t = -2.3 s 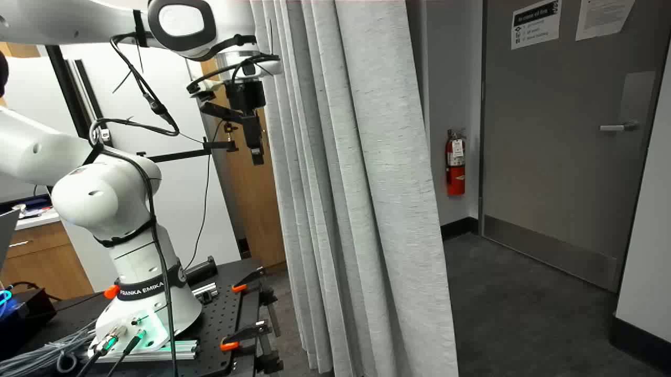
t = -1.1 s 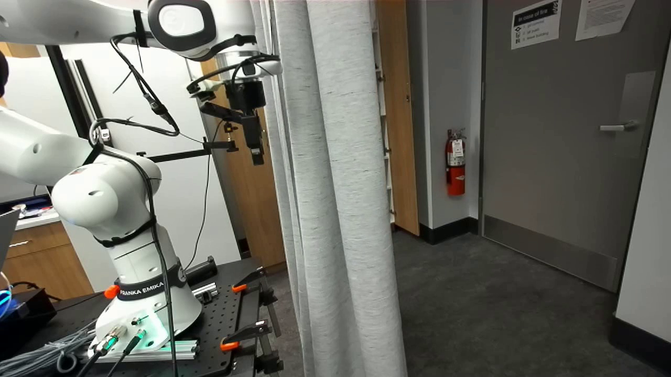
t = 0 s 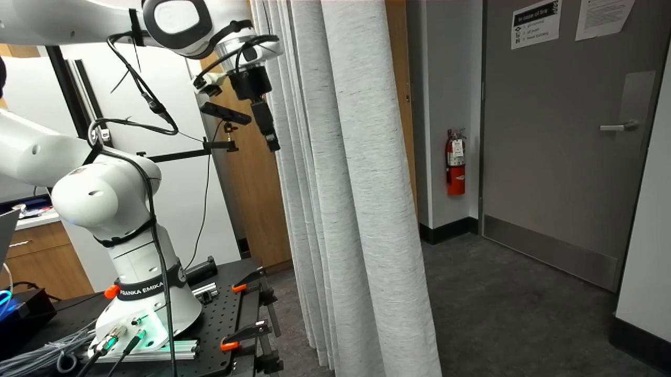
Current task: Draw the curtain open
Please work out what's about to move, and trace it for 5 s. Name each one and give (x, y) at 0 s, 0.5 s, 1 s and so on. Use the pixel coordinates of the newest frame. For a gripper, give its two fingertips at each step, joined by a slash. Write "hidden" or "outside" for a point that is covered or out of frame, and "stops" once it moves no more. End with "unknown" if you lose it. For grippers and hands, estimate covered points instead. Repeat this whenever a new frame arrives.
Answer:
gripper: (275, 150)/(274, 144) (292, 104)/(288, 103) (298, 78)/(293, 80) (298, 78)/(293, 80) (313, 91)/(307, 91) (354, 98)/(344, 97) (373, 99)/(365, 98) (378, 97)/(377, 97) (376, 101)/(376, 101) (350, 117)/(350, 117) (331, 122)/(331, 121)

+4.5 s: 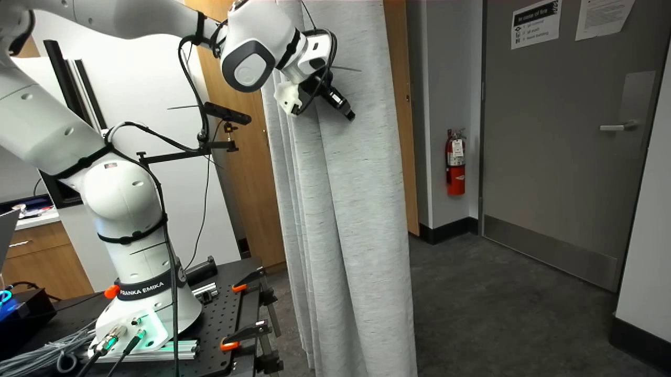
light grey curtain: (338, 180) (332, 183) (327, 186) (325, 186) (323, 186) (322, 185) (321, 185) (321, 185) (322, 185) (319, 188) (308, 188)
gripper: (352, 117)/(352, 117) (332, 121)/(332, 121) (314, 122)/(313, 122) (306, 122)/(306, 122) (305, 119)/(305, 119) (306, 119)/(306, 119) (306, 119)/(306, 119) (306, 119)/(306, 119) (307, 120)/(307, 120) (300, 124)/(300, 124) (291, 119)/(291, 119)

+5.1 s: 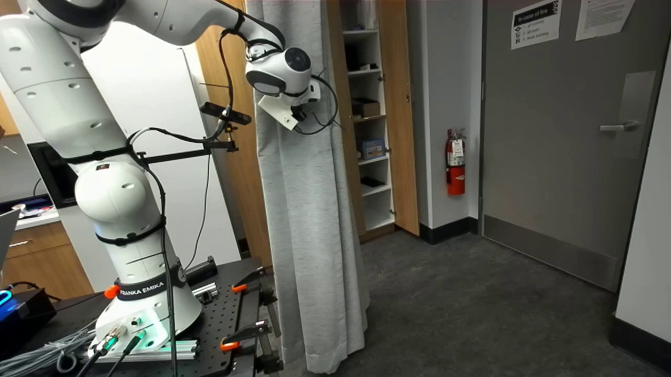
light grey curtain: (305, 188) (306, 188) (306, 188) (315, 187) (324, 185) (333, 182) stops
gripper: (289, 119)/(289, 119) (284, 118)/(284, 118) (284, 119)/(283, 119) (288, 126)/(288, 126) (304, 121)/(304, 121) (319, 109)/(319, 109) (325, 100)/(325, 100) (323, 94)/(323, 95) stops

